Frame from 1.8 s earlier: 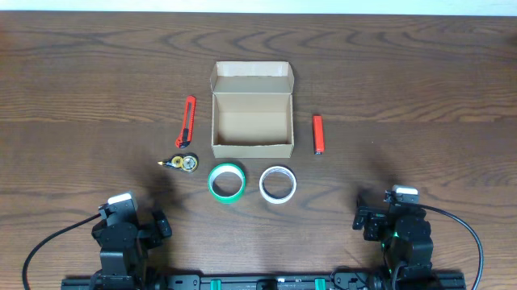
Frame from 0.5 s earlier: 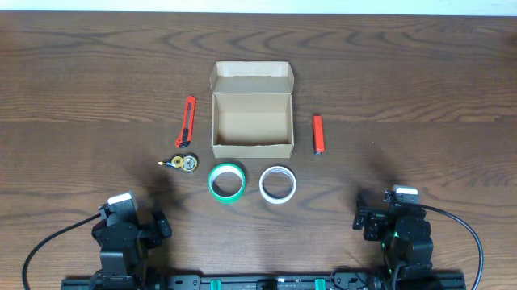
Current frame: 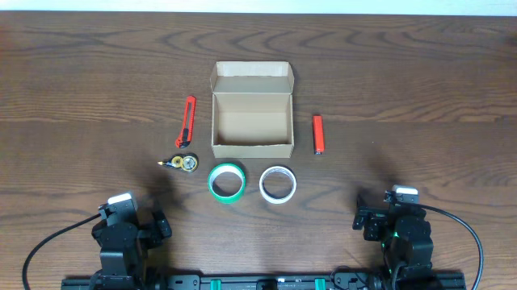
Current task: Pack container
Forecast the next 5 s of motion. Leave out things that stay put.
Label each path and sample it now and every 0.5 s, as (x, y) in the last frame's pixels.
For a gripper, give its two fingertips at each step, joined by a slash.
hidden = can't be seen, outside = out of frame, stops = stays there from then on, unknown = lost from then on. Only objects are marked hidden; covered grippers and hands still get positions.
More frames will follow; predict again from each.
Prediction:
red stapler: (318, 134) (318, 134) (318, 134) (318, 134) (318, 134) (318, 134) (318, 134) (321, 135) (326, 128) (315, 105) (277, 106)
robot's right gripper: (360, 197)/(401, 200) (356, 191)/(396, 192) (353, 155)/(395, 155) (315, 107)/(354, 109) (306, 118)/(344, 121) (307, 130)/(343, 132) (312, 139)/(331, 141) (319, 140)/(324, 140) (321, 137)/(326, 138) (311, 112)/(316, 111) (268, 105)/(272, 102)

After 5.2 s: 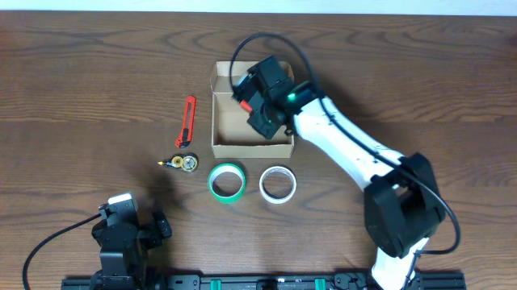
red stapler: (260, 115) (252, 125) stops
white tape roll: (277, 184) (277, 184) (277, 184) (277, 184) (277, 184) (277, 184) (277, 184) (277, 184) (281, 190) (285, 195) (288, 173)
robot's right gripper: (258, 119)/(261, 115) (255, 128)/(257, 123) (255, 134)/(257, 130) (254, 132)/(261, 120) (245, 114)/(269, 87) (291, 154)/(333, 140) (293, 199)/(334, 198) (283, 193)/(320, 203) (291, 198)/(311, 205) (306, 208)/(306, 208) (303, 174)/(303, 174)

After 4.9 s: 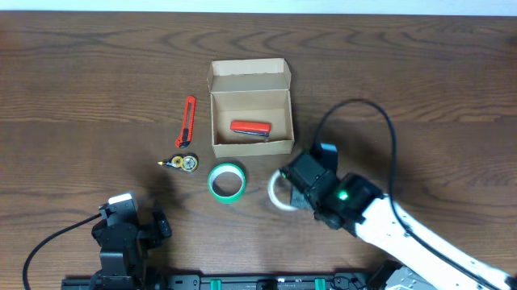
white tape roll: (288, 189) (288, 107) (267, 111) (264, 118) (260, 124) stops
robot's left gripper: (115, 213)/(156, 203) (115, 213)/(156, 203) (115, 213)/(156, 203) (115, 213)/(156, 203) (115, 213)/(156, 203) (115, 213)/(156, 203) (115, 213)/(156, 203) (115, 213)/(156, 203) (115, 213)/(156, 203) (115, 213)/(156, 203) (111, 201)/(155, 192)
robot's right gripper: (308, 192)/(308, 192) (302, 98)/(302, 98) (276, 96)/(276, 96) (269, 108)/(269, 108) (263, 117)/(272, 105) (252, 111)/(278, 82) (282, 126)/(320, 95) (341, 181)/(388, 164) (350, 195)/(396, 180) stops

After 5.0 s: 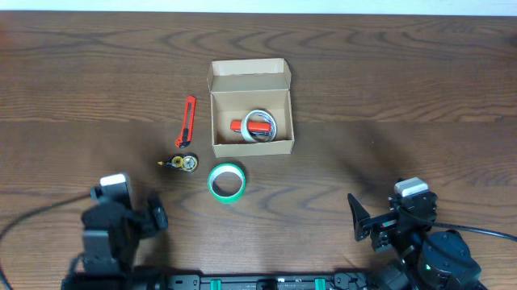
red utility knife: (186, 122) (186, 122) (186, 122) (186, 122) (186, 122) (186, 122) (186, 122) (184, 121) (183, 120) (183, 113) (206, 103)
robot's left gripper: (111, 201)/(155, 192) (119, 121)/(163, 116) (139, 92)/(177, 92) (154, 110)/(189, 110) (166, 117)/(200, 118) (171, 119)/(199, 120) (172, 123)/(201, 124) (184, 123)/(192, 124) (179, 122)/(185, 121) (175, 110)/(182, 109) (179, 87)/(186, 86)

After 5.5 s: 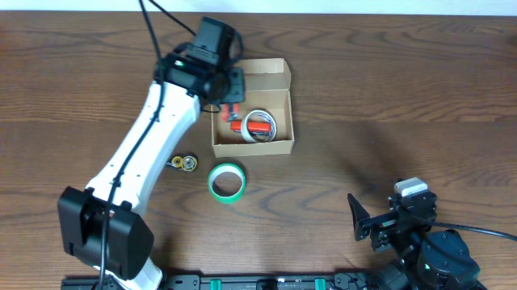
red utility knife: (229, 93) (239, 94) (247, 96) (253, 100) (260, 105) (256, 109) stops
robot's left gripper: (226, 89)/(233, 89) (243, 88)/(250, 85) (246, 101)/(250, 94) (259, 102)/(261, 95) (260, 105)/(261, 95) (259, 108)/(261, 93) (244, 112)/(254, 87) (186, 141)/(203, 106) (175, 180)/(178, 142) (180, 183)/(177, 147) (184, 183)/(180, 148)

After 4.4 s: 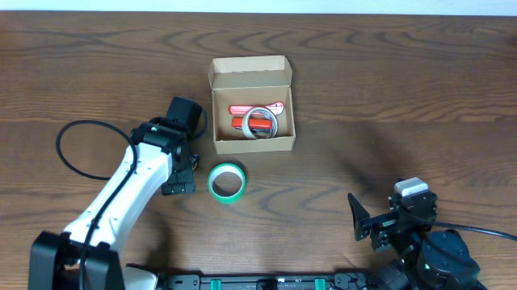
robot's left gripper: (179, 185)/(175, 148) (184, 183)/(181, 148) (186, 181)/(183, 147) (187, 182)/(185, 148) (188, 181)/(189, 148) (189, 176)/(191, 154) (189, 173)/(191, 156) (190, 172)/(191, 157) (188, 162)/(189, 147) (186, 150)/(186, 134) (210, 119)/(214, 102)

